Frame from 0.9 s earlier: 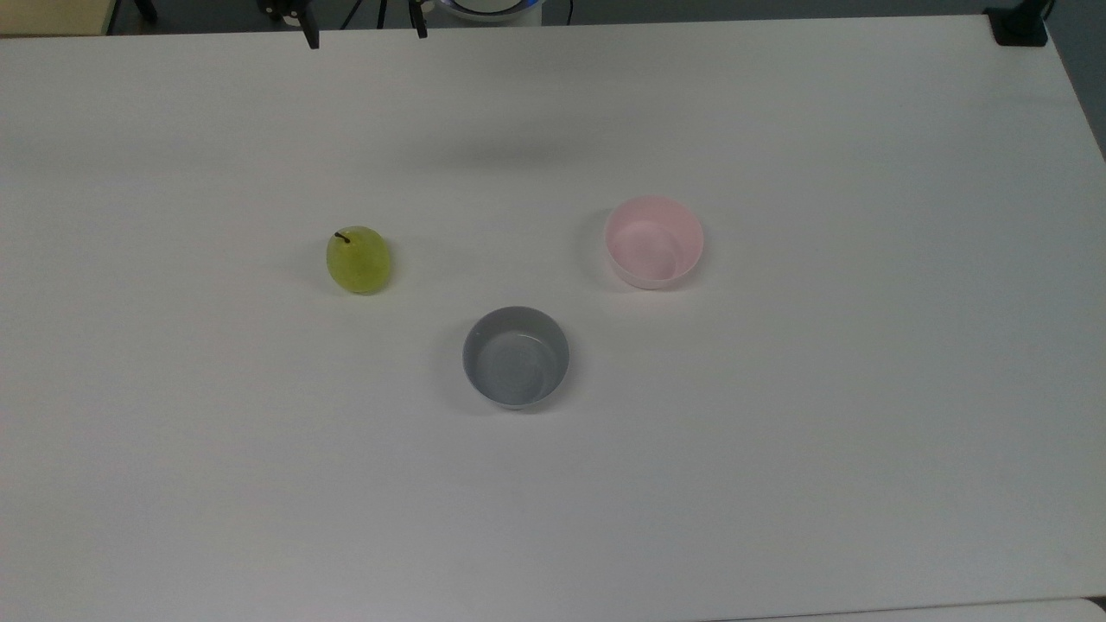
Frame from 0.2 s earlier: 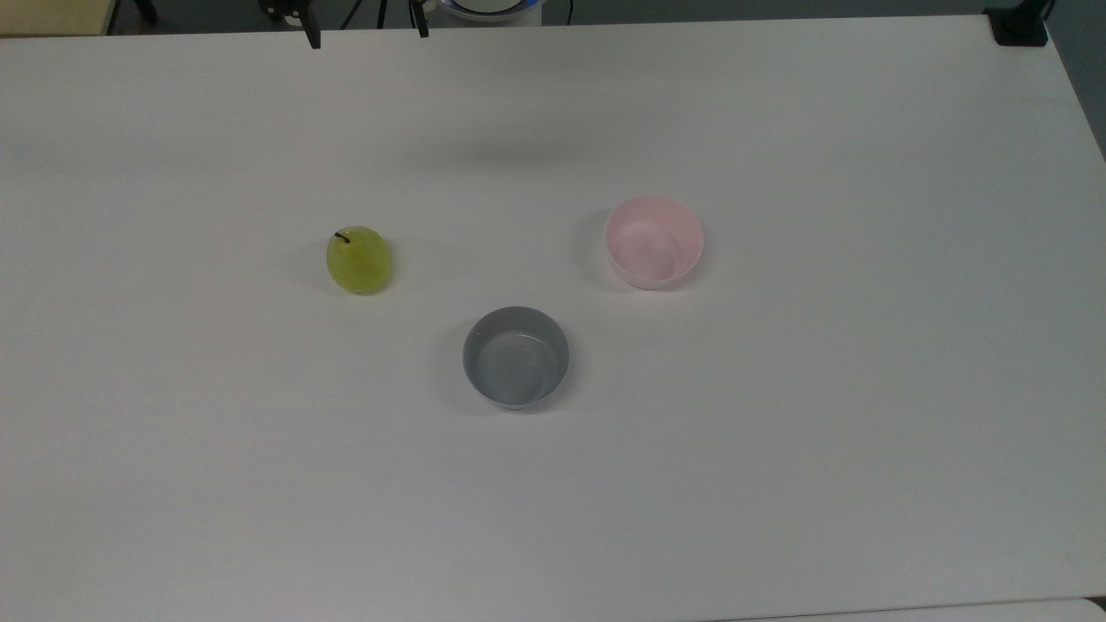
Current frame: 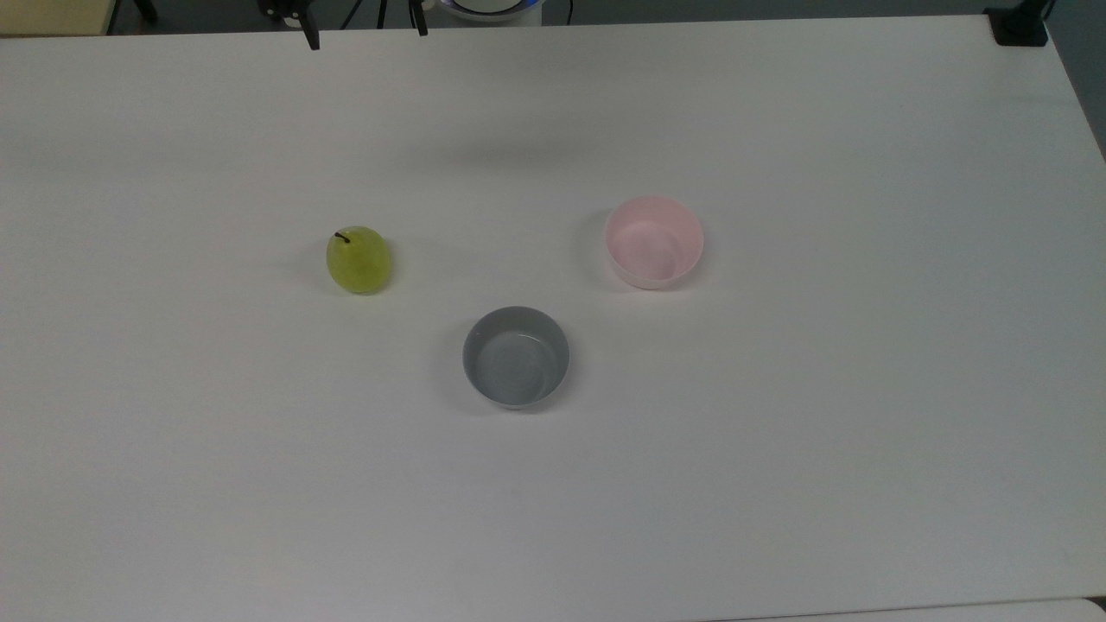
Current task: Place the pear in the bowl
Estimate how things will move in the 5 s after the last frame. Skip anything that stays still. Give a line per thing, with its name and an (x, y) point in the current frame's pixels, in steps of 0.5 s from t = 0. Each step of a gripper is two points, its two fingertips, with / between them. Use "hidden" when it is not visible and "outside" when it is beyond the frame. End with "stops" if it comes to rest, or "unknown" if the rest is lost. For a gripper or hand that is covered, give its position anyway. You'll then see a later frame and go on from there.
green pear: (359, 261) (359, 261) (359, 261) (359, 261) (358, 261) (342, 232) (322, 172) (342, 97) (434, 74) (563, 87) (630, 155)
gripper: (323, 61)/(418, 45) (315, 83)/(399, 52) (332, 190)/(413, 174) (334, 249)/(411, 240) (332, 275)/(404, 268) (327, 268)/(381, 264) (296, 191)/(358, 188) (305, 113)/(371, 108) (398, 84)/(467, 77) (528, 96)/(593, 87) (611, 166)/(667, 152)

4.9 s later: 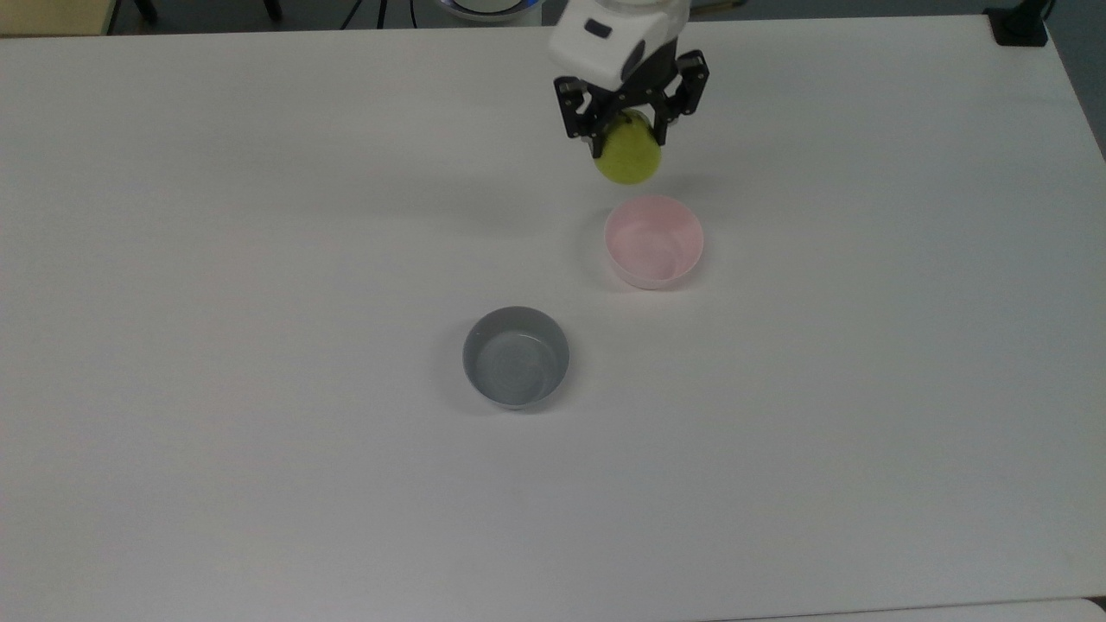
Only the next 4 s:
green pear: (627, 147) (645, 201) (649, 233) (646, 244) stops
gripper: (602, 157)/(659, 144) (629, 214)/(681, 200) (633, 250)/(682, 236) (633, 254)/(687, 239) (618, 218)/(691, 202) (522, 128)/(606, 121) (440, 55)/(530, 58) (331, 35)/(426, 36) (325, 59)/(422, 50)

